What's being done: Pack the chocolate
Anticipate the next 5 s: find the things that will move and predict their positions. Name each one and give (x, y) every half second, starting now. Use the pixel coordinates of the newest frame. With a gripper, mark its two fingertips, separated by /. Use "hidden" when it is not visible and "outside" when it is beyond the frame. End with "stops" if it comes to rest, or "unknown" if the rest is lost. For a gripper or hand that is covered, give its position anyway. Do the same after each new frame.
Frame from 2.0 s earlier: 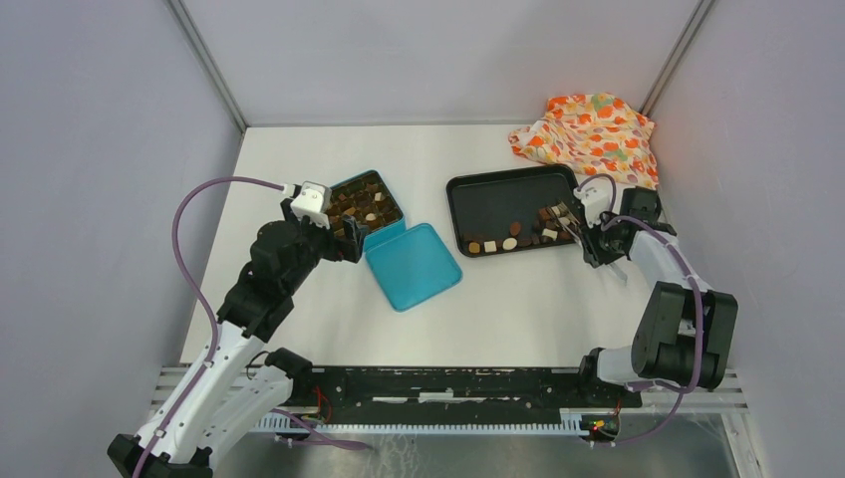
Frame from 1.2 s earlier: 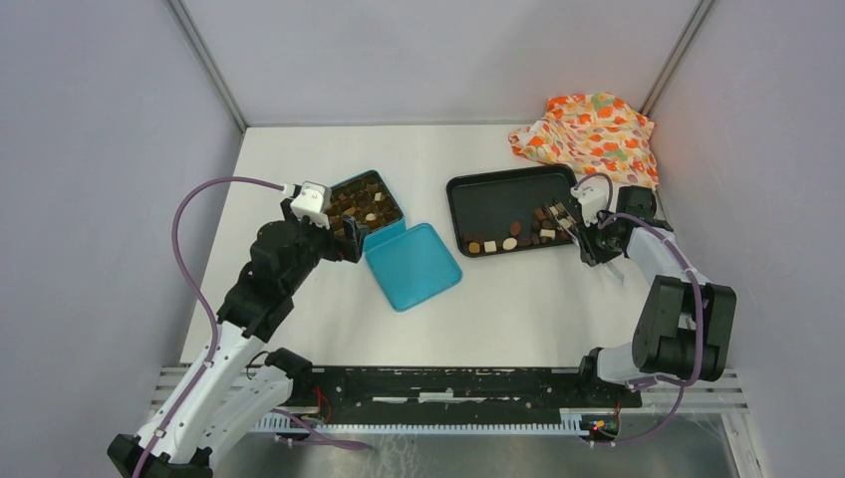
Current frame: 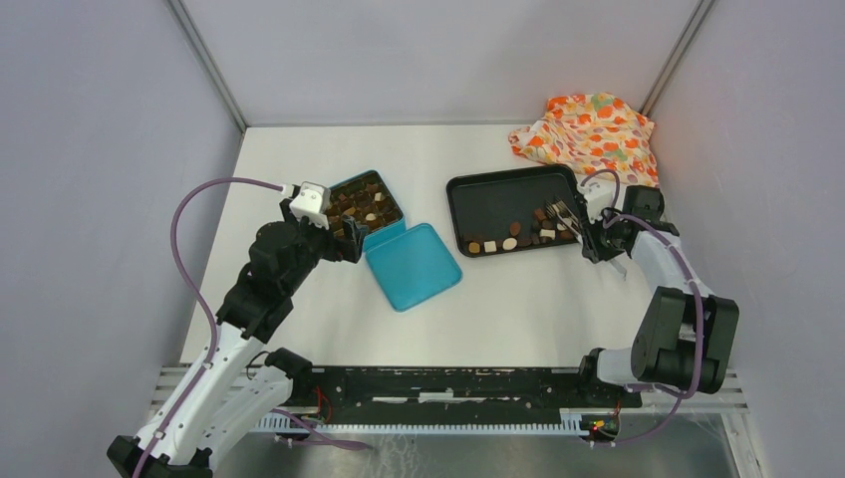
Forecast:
metal tongs: (588, 238) (561, 217) (513, 193) (429, 194) (401, 208) (432, 211) (481, 211) (489, 215) stops
small pale chocolate: (554, 206) (522, 185) (465, 164) (373, 179) (344, 201) (350, 209) (350, 211) (350, 211) (349, 212) (344, 212) (338, 208)
robot's left gripper: (327, 215)/(365, 225) (326, 215)/(365, 225) (325, 214)/(364, 225) (323, 214)/(362, 223) (323, 214)/(361, 223) (313, 215)/(350, 217) (325, 220)/(353, 210) (315, 219)/(331, 211) (318, 220)/(326, 216) (322, 219)/(323, 219) (310, 208)/(311, 208)
robot's right gripper: (585, 252)/(594, 248) (573, 243)/(582, 238) (517, 209)/(523, 202) (429, 203)/(432, 194) (405, 227)/(407, 218) (444, 221)/(448, 213) (495, 228)/(500, 220) stops

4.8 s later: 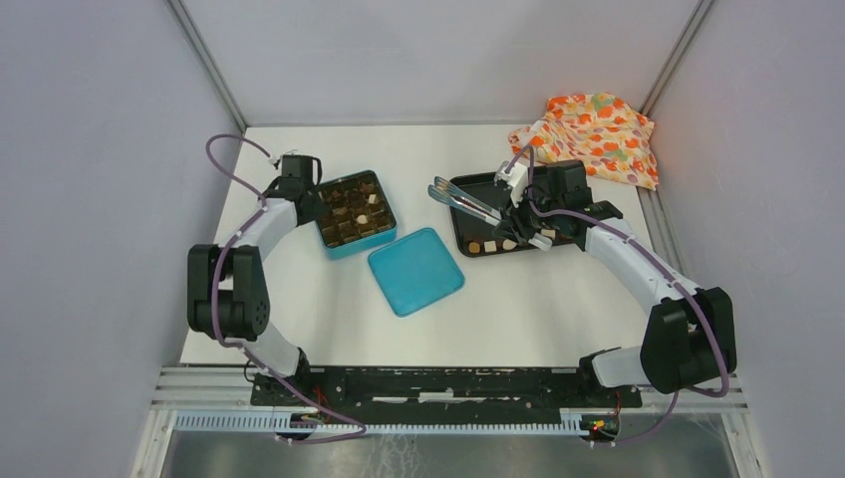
blue chocolate box: (354, 214) (347, 203) (339, 194) (339, 194) (342, 195) (353, 200) (363, 209) stops
metal tongs: (488, 214) (486, 215) (485, 215) (485, 215) (485, 217) (484, 217) (474, 223) (435, 219) (408, 221) stops
small pale chocolate: (339, 211) (337, 202) (331, 192) (331, 191) (334, 193) (342, 198) (350, 206) stops
robot's left gripper: (314, 214)/(315, 214) (308, 205)/(309, 204) (300, 195)/(301, 194) (300, 194)/(301, 194) (303, 194)/(303, 194) (315, 204)/(316, 204) (326, 209)/(327, 209) (311, 202)/(330, 193) (280, 198)/(316, 188) (282, 206)/(319, 199) (284, 206)/(320, 199)
robot's right gripper: (494, 231)/(499, 222) (492, 232)/(497, 223) (492, 232)/(496, 223) (491, 232)/(496, 223) (491, 233)/(495, 224) (490, 233)/(495, 224) (484, 238)/(488, 229) (445, 235)/(448, 226) (419, 234)/(421, 224) stops

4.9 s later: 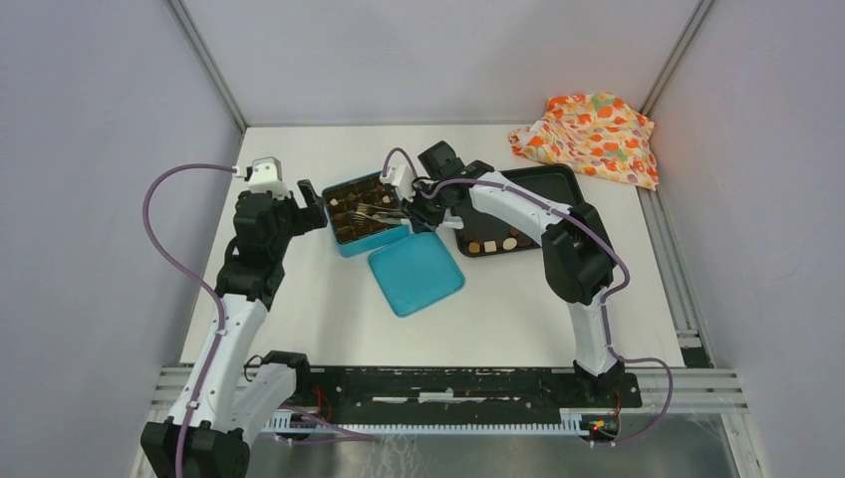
metal tongs: (407, 218) (404, 217) (411, 213) (481, 208) (544, 221) (570, 238) (572, 246) (569, 251) (563, 250) (562, 243) (533, 227)
oval brown chocolate: (515, 228) (515, 228) (515, 228) hidden (515, 228) (515, 228) (515, 228) (515, 228) (512, 228) (513, 223) (481, 207)
robot's left gripper: (283, 206)/(320, 199) (287, 206)/(324, 200) (287, 206)/(325, 200) (291, 206)/(329, 201) (299, 206)/(336, 203) (304, 206)/(342, 204) stops
robot's right gripper: (415, 230)/(418, 220) (414, 230)/(418, 219) (423, 226)/(426, 214) (485, 220)/(490, 209) (547, 237)/(554, 228) (571, 254)/(579, 245) (573, 262)/(581, 253) (570, 265)/(578, 257) (563, 265)/(571, 257) (563, 257)/(569, 250) (558, 241)/(564, 234)

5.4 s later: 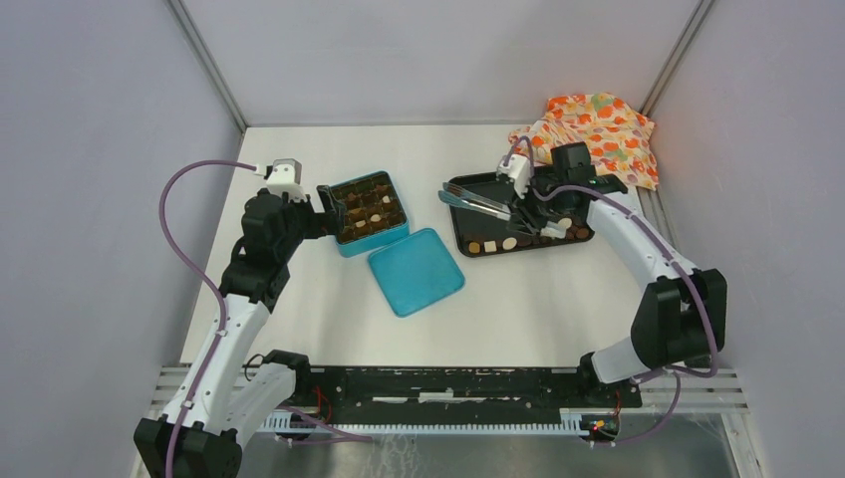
blue chocolate box: (367, 213) (367, 213) (367, 213) (367, 213) (367, 213) (367, 213) (367, 213) (367, 213) (363, 210) (357, 207) (352, 204)
metal tongs: (502, 213) (458, 212) (421, 216) (390, 218) (395, 219) (401, 219) (441, 217) (480, 215) stops
oval brown chocolate: (446, 191) (405, 198) (372, 208) (345, 217) (345, 218) (346, 219) (346, 219) (346, 219) (341, 218) (335, 217) (329, 215)
robot's left gripper: (306, 206)/(343, 205) (302, 205)/(340, 203) (301, 205)/(339, 203) (301, 205)/(339, 203) (301, 205)/(339, 203) (300, 205)/(338, 203) (304, 210)/(342, 207) (326, 217)/(346, 212) (319, 218)/(335, 213) (328, 215)/(329, 214) (317, 207)/(317, 207)
robot's right gripper: (507, 226)/(512, 217) (423, 229)/(425, 220) (400, 228)/(402, 220) (397, 229)/(400, 220) (396, 229)/(399, 219) (414, 230)/(417, 219) (483, 226)/(488, 217) (486, 234)/(491, 224) stops

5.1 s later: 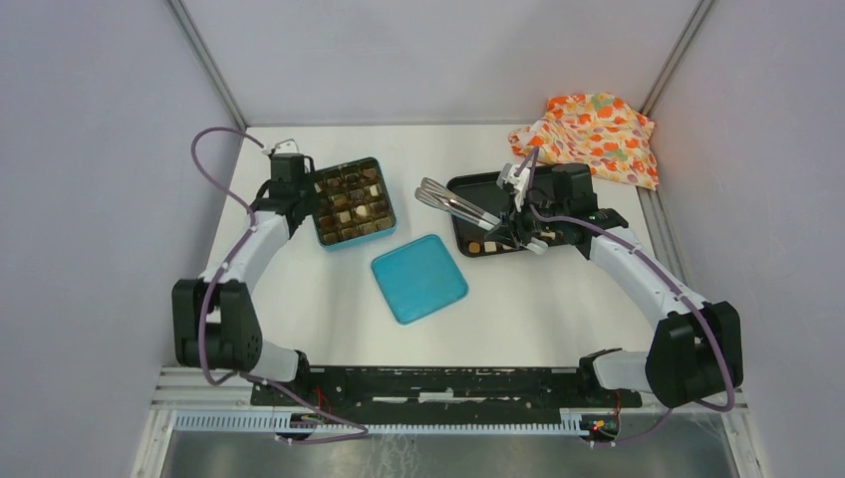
blue chocolate box: (351, 203) (348, 199) (346, 194) (344, 192) (356, 200) (368, 212) stops
metal tongs: (479, 217) (480, 217) (480, 217) (481, 218) (481, 220) (484, 220) (512, 208) (556, 216) (581, 232) (587, 236) (589, 233)
small pale chocolate: (339, 201) (338, 197) (336, 192) (335, 191) (344, 198) (355, 210) stops
oval brown chocolate: (327, 215) (327, 212) (326, 210) (326, 210) (334, 211) (345, 220) stops
robot's left gripper: (312, 201)/(312, 201) (304, 190)/(304, 190) (300, 187)/(300, 187) (305, 191)/(305, 191) (319, 198)/(319, 198) (328, 213)/(333, 211) (312, 193)/(337, 182) (302, 193)/(337, 189) (313, 198)/(348, 197) stops
robot's right gripper: (485, 235)/(490, 225) (486, 235)/(490, 225) (486, 237)/(490, 227) (487, 238)/(491, 227) (487, 239)/(491, 229) (489, 239)/(493, 229) (511, 228)/(518, 218) (564, 229)/(573, 220) (579, 254)/(589, 246) (586, 250)/(595, 242) (590, 243)/(600, 236)

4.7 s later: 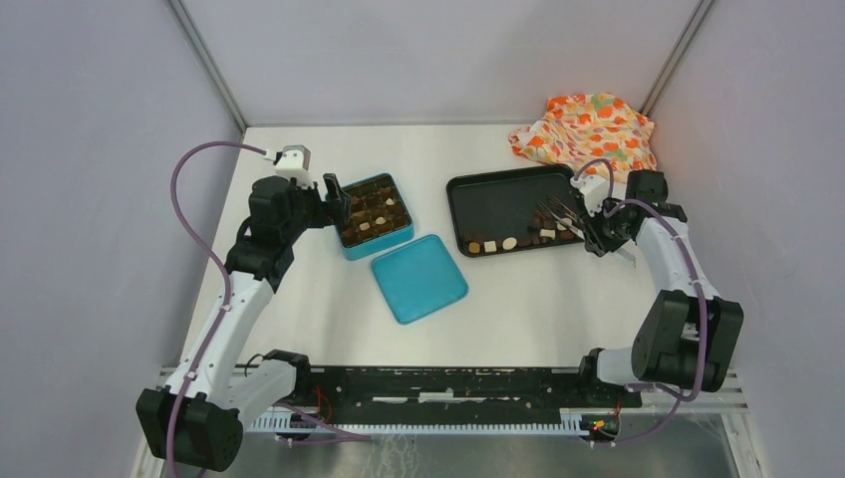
metal tongs: (589, 234) (589, 233) (589, 233) (584, 223) (543, 201) (483, 193) (465, 201) (447, 210) (446, 208) (476, 207) (533, 213)
square brown chocolate: (543, 211) (543, 211) (543, 210) (537, 199) (489, 179) (424, 184) (412, 199) (399, 215) stops
robot's right gripper: (587, 247)/(597, 240) (588, 246)/(598, 239) (586, 250)/(595, 243) (585, 241)/(592, 235) (549, 213)/(554, 205) (477, 210)/(479, 200) (463, 215)/(463, 206) (464, 217)/(463, 206) (463, 216)/(462, 203) (480, 210)/(482, 197) (558, 239)/(565, 230)

